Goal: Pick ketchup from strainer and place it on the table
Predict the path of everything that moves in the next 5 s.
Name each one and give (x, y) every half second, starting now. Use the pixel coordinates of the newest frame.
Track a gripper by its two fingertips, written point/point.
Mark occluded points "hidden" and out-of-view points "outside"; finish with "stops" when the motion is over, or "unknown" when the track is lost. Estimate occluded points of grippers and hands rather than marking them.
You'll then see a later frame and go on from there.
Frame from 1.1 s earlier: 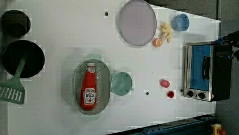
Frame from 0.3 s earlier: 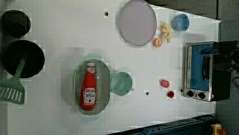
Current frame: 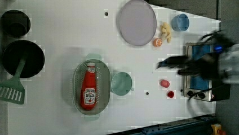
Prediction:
red ketchup bottle: (89, 88) (89, 88) (89, 88) (88, 88) (87, 87) (90, 86) (98, 82) (117, 65) (148, 48) (182, 38) (191, 55)
black robot gripper: (156, 68)/(177, 73) (105, 98)/(118, 101) (89, 97)/(102, 99) (83, 94)/(95, 95) (79, 95)/(92, 95) (82, 94)/(95, 95) (89, 90)/(104, 92) (106, 74)/(122, 77) (137, 55)/(152, 60) (174, 42)/(186, 49) (184, 57)/(196, 63)

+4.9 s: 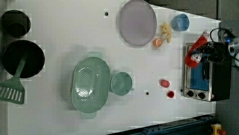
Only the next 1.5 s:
red ketchup bottle: (196, 51) (175, 65) (159, 64) (157, 65)
black robot gripper: (189, 53)/(201, 60) (169, 66)/(179, 72) (158, 62)/(168, 68) (160, 59)/(170, 65)

